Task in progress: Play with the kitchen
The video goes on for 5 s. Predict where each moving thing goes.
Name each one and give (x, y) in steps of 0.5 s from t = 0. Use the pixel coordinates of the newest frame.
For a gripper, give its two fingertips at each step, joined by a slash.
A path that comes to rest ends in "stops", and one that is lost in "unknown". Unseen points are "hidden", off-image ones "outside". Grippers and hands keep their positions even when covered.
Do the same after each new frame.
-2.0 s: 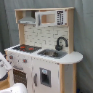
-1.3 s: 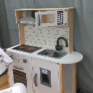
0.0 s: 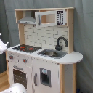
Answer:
gripper: (2, 35)/(7, 41) (2, 30)/(7, 37) (5, 26)/(10, 34) (7, 23)/(12, 32) (9, 22)/(14, 31) (12, 21)/(16, 31) (16, 22)/(20, 32) (24, 22)/(28, 32) (30, 20)/(33, 31) (32, 25)/(32, 25) (36, 23)/(36, 23)

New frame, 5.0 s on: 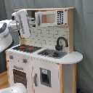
white toy microwave door: (51, 18) (51, 18) (51, 18) (51, 18) (51, 18) (50, 18) (50, 18) (51, 18) (52, 17) (53, 17) (53, 17)
gripper: (36, 23)/(36, 23) (40, 23)/(40, 23) (44, 21)/(44, 21) (45, 22)/(45, 22) (45, 22)/(45, 22) (43, 21)/(43, 21) (43, 21)/(43, 21) (44, 21)/(44, 21) (44, 20)/(44, 20) (41, 18)/(41, 18) (37, 16)/(37, 16)

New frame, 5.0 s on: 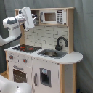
gripper: (37, 16)/(37, 16) (34, 18)/(34, 18) (32, 19)/(32, 19) (29, 16)/(32, 25) (23, 20)/(26, 28) (20, 25)/(23, 33) (18, 30)/(22, 37) (16, 35)/(21, 41) (14, 40)/(19, 46) (13, 45)/(19, 51) (13, 50)/(19, 55)

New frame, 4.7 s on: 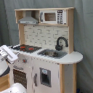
gripper: (13, 47)/(19, 52) (13, 51)/(19, 56) (14, 56)/(20, 60) (16, 58)/(22, 63) (20, 59)/(26, 64) (22, 59)/(27, 64) (22, 59)/(28, 64) (23, 59)/(26, 62) (25, 61)/(25, 61) stops

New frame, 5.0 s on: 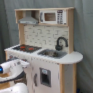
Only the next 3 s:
gripper: (25, 61)/(25, 61) (25, 61)/(25, 61) (25, 61)/(25, 61) (24, 61)/(27, 61) (22, 60)/(28, 61) (22, 60)/(28, 61) (21, 62)/(27, 65)

